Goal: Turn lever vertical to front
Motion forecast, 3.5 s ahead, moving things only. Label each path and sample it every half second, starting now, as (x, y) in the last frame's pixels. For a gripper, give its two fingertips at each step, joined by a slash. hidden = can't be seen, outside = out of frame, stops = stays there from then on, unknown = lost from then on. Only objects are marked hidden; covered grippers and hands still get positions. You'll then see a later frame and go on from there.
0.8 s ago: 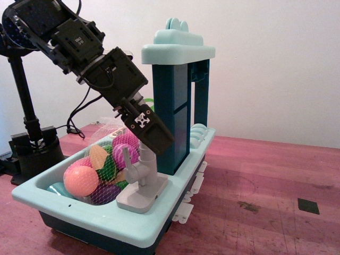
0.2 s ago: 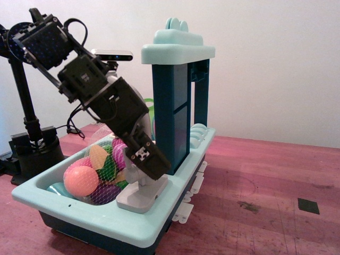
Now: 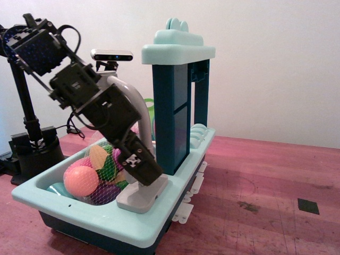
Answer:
black robot gripper: (155, 180)/(157, 173) (140, 169)/(143, 163) (132, 168)/(135, 163) (112, 150)/(116, 144) (92, 132)/(96, 125) (84, 125)/(88, 118) stops

